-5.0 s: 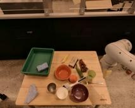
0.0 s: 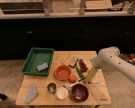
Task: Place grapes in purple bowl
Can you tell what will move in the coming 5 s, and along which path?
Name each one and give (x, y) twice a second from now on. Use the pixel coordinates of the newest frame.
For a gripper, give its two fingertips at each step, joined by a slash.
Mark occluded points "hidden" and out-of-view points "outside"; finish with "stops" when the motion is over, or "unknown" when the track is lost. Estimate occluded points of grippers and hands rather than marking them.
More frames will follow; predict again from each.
robot's right gripper: (91, 76)/(91, 62) (90, 76)/(90, 62) (89, 75)/(89, 62) (87, 75)/(87, 62) (87, 75)/(86, 62) (86, 75)/(86, 62) (85, 75)/(85, 62) (84, 75)/(84, 63) stops

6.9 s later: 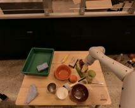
bunch of red grapes: (83, 66) (84, 64) (84, 63) (85, 62) (86, 61) (87, 59) (88, 58) (85, 57) (83, 57) (80, 57) (77, 56)
robot's right gripper: (82, 72)/(85, 62) (82, 71)/(85, 64) (84, 68)/(84, 66) (85, 66)/(85, 66) (86, 64)/(86, 63) (87, 61)/(88, 61) (89, 59)/(89, 59) (88, 58)/(88, 57) (87, 57)/(87, 56) (84, 56)/(84, 55) (80, 54)/(80, 54)

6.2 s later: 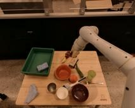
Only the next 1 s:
bunch of red grapes: (70, 55) (68, 56) (74, 63)
robot's right gripper: (74, 55)/(74, 54) (70, 55)/(70, 55) (76, 61)/(76, 60)

